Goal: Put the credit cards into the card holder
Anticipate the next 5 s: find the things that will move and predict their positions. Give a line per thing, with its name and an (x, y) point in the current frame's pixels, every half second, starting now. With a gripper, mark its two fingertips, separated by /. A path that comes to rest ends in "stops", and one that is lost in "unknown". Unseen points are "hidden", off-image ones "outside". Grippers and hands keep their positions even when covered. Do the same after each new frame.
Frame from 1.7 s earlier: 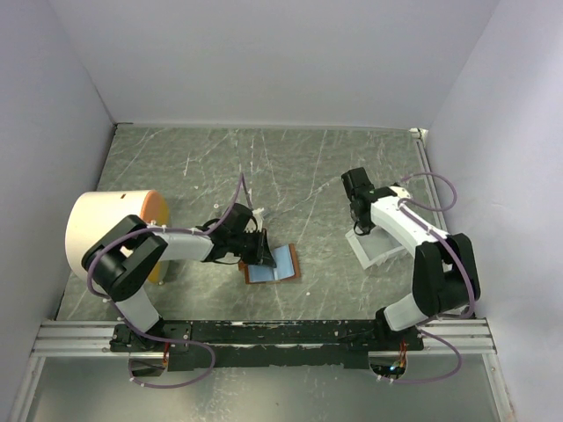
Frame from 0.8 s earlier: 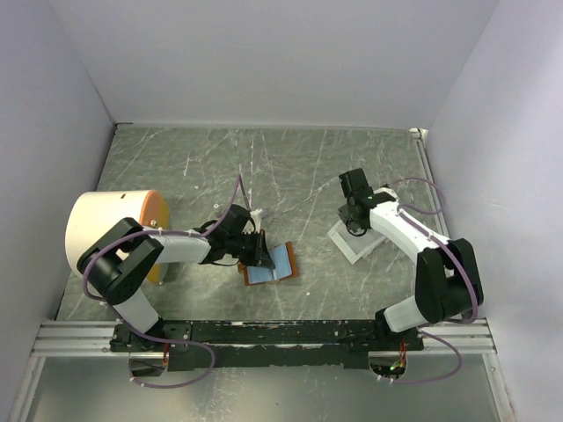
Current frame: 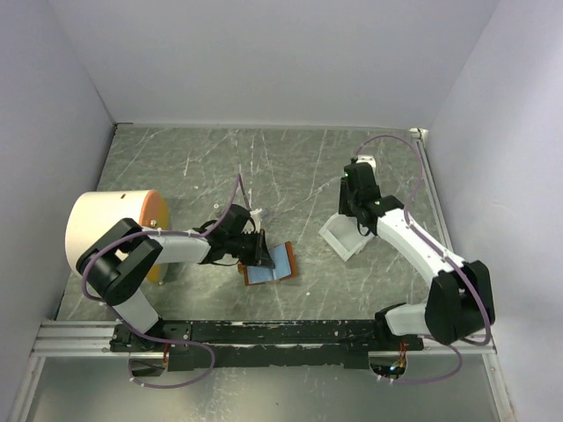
white card tray: (354, 231) (354, 231) (354, 231) (354, 231) (354, 228) (354, 226) (355, 223) (361, 219) stops
pale card with dark stripe: hidden hidden hidden hidden hidden hidden hidden hidden hidden (335, 206) (291, 240)
robot's right gripper: (345, 205)/(355, 206) (351, 221)/(363, 216) (356, 217)/(367, 210) (362, 216)/(371, 210) (363, 218)/(372, 211) (367, 214)/(370, 211) (368, 211)/(371, 210) (367, 205)/(368, 205) (359, 197)/(360, 197) (340, 197)/(341, 197) (295, 234)/(296, 235)

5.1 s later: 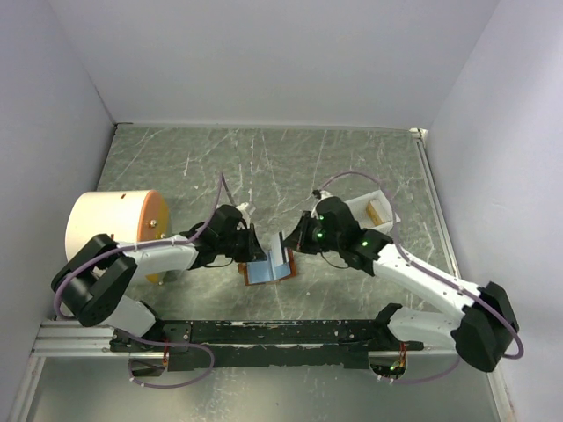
pale card with dark stripe: (280, 249) (276, 255) (274, 260) (276, 260) (277, 260) (277, 260) (276, 261) stops
robot's left gripper: (266, 257)/(266, 257) (255, 260)/(255, 260) (251, 265)/(251, 265) stops
robot's right gripper: (284, 243)/(285, 243) (277, 250)/(278, 250) (277, 256)/(277, 256) (279, 254)/(280, 255) (281, 252)/(282, 252) (279, 254)/(280, 254) (279, 257)/(280, 257) stops

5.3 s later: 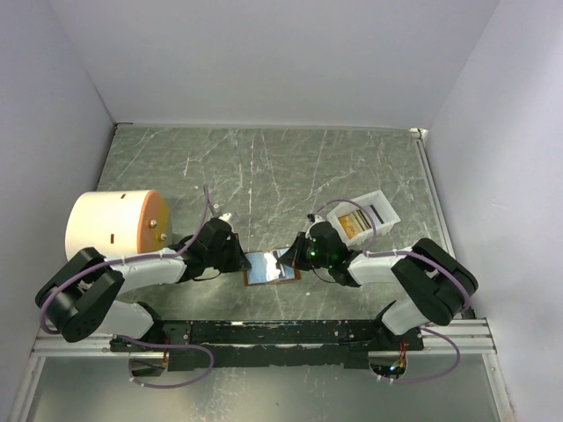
pale card with dark stripe: (274, 266) (272, 266) (270, 267) (267, 267) (262, 268) (258, 268) stops
robot's right gripper: (279, 260)/(280, 260) (281, 257)/(282, 257) (279, 259)/(279, 259) (271, 262)/(274, 262) (271, 264)/(280, 264) (261, 267)/(265, 266) (263, 253)/(272, 251) (304, 216)/(316, 214) (351, 208)/(365, 206) (357, 215)/(372, 214) (357, 216)/(372, 215)

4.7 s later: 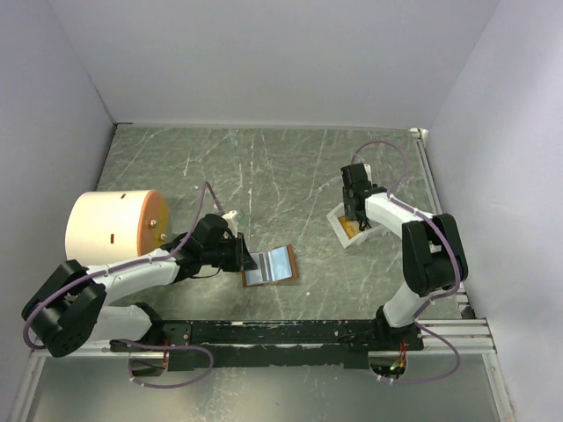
robot's left gripper: (253, 265)/(256, 265) (254, 266)/(256, 267) (255, 266)/(257, 266) (255, 266)/(258, 266) (255, 266)/(258, 266) (255, 266)/(258, 266) (255, 266)/(258, 266) (257, 256)/(261, 256) (254, 251)/(257, 251) stops
robot's right gripper: (356, 216)/(371, 215) (357, 216)/(367, 215) (356, 216)/(357, 216) (358, 211)/(359, 211) (348, 211)/(361, 209) (356, 213)/(362, 212) (358, 208)/(359, 208) (357, 198)/(358, 198) (342, 212)/(347, 212) (352, 234)/(355, 234) (356, 214)/(365, 212)

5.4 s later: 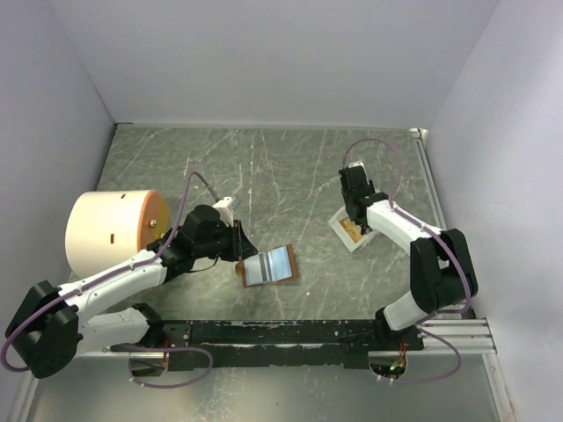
black credit card: hidden hidden hidden hidden hidden (354, 188) (333, 201) (298, 227) (279, 240) (269, 254) (265, 260)
robot's left gripper: (253, 250)/(256, 250) (253, 250)/(256, 250) (253, 250)/(256, 250) (252, 250)/(256, 250) (253, 250)/(256, 250) (255, 252)/(258, 253) (267, 247)/(271, 247) (268, 248)/(273, 246) (271, 246)/(275, 244) (266, 250)/(272, 248) (261, 270)/(266, 268)
robot's right gripper: (361, 212)/(372, 209) (358, 215)/(369, 211) (364, 216)/(366, 215) (366, 206)/(367, 205) (366, 201)/(367, 201) (366, 195)/(367, 195) (342, 191)/(343, 191) (303, 223)/(303, 223) (286, 235)/(286, 235) (285, 240)/(285, 240) (285, 261)/(286, 261)

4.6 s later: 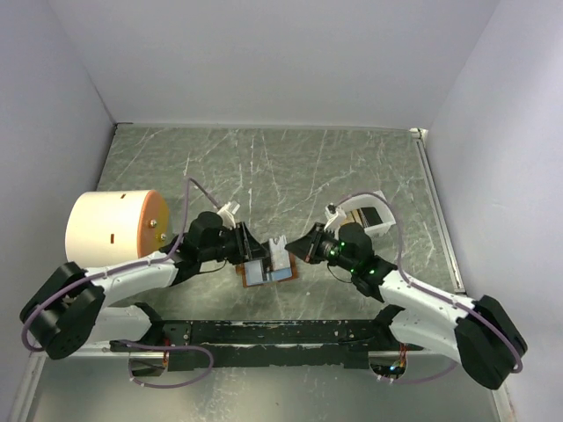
black credit card: (267, 258) (264, 260) (261, 263) stops
robot's left gripper: (263, 255)/(269, 253) (261, 270)/(266, 268) (262, 250)/(269, 248) (263, 249)/(269, 247) (267, 249)/(267, 249) (260, 254)/(260, 254) (257, 261)/(257, 261) stops
robot's right gripper: (286, 246)/(286, 246) (286, 259)/(287, 259) (286, 246)/(287, 246) (284, 245)/(284, 245) (284, 247)/(285, 247) (290, 242)/(296, 242) (286, 256)/(288, 256) (288, 263)/(290, 263) (291, 265)/(292, 265) stops

